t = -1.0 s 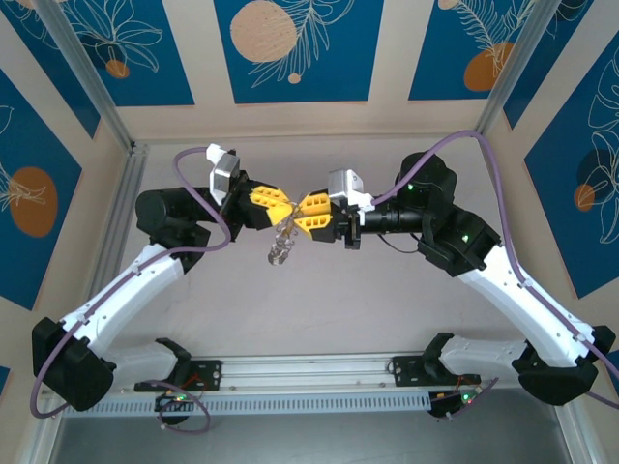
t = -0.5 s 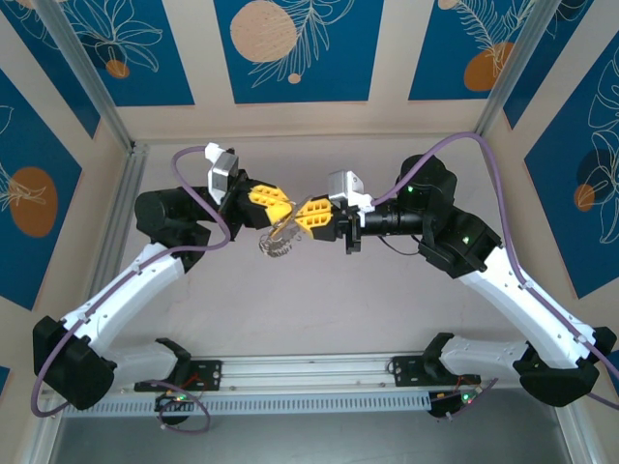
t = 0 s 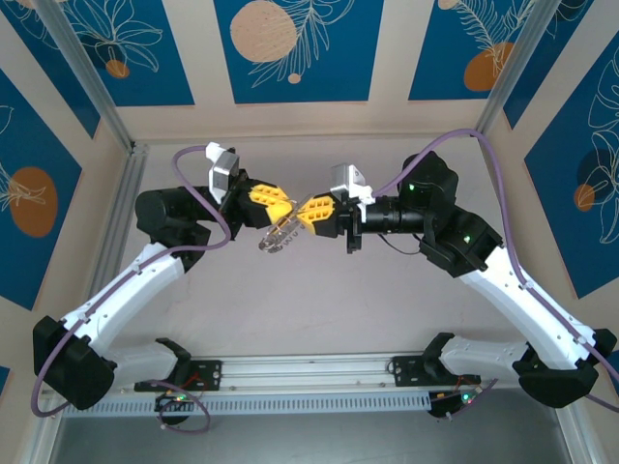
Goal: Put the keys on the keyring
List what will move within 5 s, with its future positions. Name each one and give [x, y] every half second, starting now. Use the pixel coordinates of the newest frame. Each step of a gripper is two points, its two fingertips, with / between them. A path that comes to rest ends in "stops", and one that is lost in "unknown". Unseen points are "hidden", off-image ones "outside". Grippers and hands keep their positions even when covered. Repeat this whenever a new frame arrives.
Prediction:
metal keyring plate: [285, 224] [280, 221] [299, 234] [301, 232] [303, 237] [324, 245] [322, 241] [315, 249] [310, 253] stops
yellow key: [282, 223] [288, 225] [303, 220] [299, 225] [307, 235] [323, 238] [313, 245] [299, 259] [295, 264] stops
robot's left gripper: [289, 205]/[289, 205] [289, 204]/[289, 205] [287, 210]/[287, 210] [292, 209]/[292, 210] [303, 221]/[303, 221] [324, 230]/[324, 230] [314, 238]/[314, 238] [296, 257]/[300, 259] [275, 245]/[288, 250] [207, 228]/[240, 231] [172, 230]/[208, 226]
robot's right gripper: [299, 215]/[299, 215] [297, 210]/[297, 210] [300, 208]/[300, 208] [312, 217]/[313, 207] [354, 212]/[375, 198] [380, 211]/[405, 205] [379, 210]/[404, 205] [378, 212]/[403, 207] [386, 230]/[420, 225] [403, 238]/[437, 241] [399, 238]/[432, 238]

